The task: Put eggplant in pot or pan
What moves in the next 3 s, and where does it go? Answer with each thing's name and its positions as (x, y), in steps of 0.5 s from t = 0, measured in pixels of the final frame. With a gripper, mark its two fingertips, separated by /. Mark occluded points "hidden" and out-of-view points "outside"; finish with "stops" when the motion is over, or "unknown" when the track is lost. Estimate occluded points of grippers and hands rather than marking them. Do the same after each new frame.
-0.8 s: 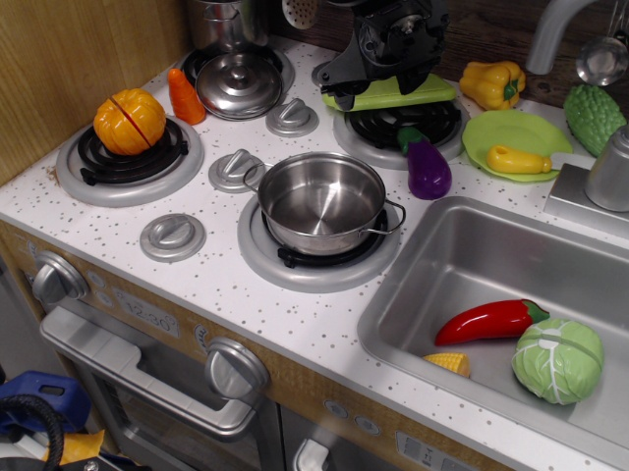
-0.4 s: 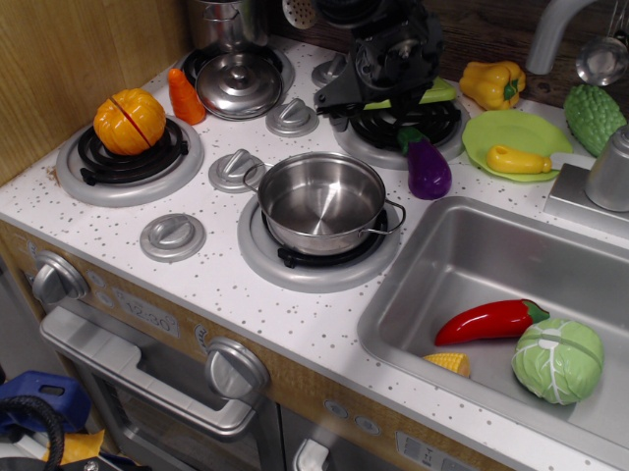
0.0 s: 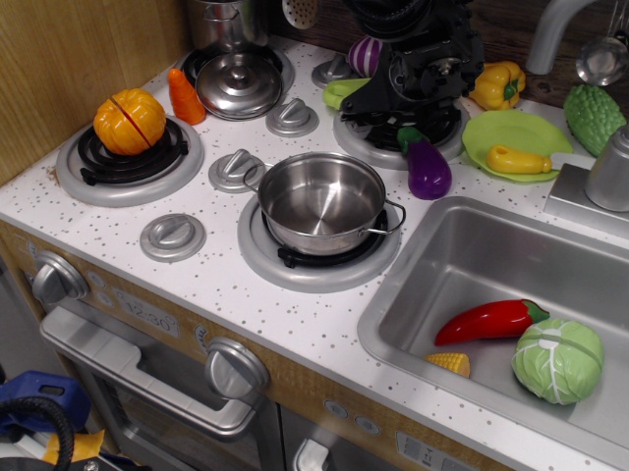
purple toy eggplant: (426, 165) (426, 165) (426, 165) (431, 164) (429, 166) (406, 118) (380, 83)
black robot gripper: (363, 135)/(429, 132) (400, 147)/(467, 132) (412, 159)/(476, 142) (408, 171)/(467, 155) (401, 180)/(453, 165) (378, 128)/(428, 119) (347, 93)/(402, 85)

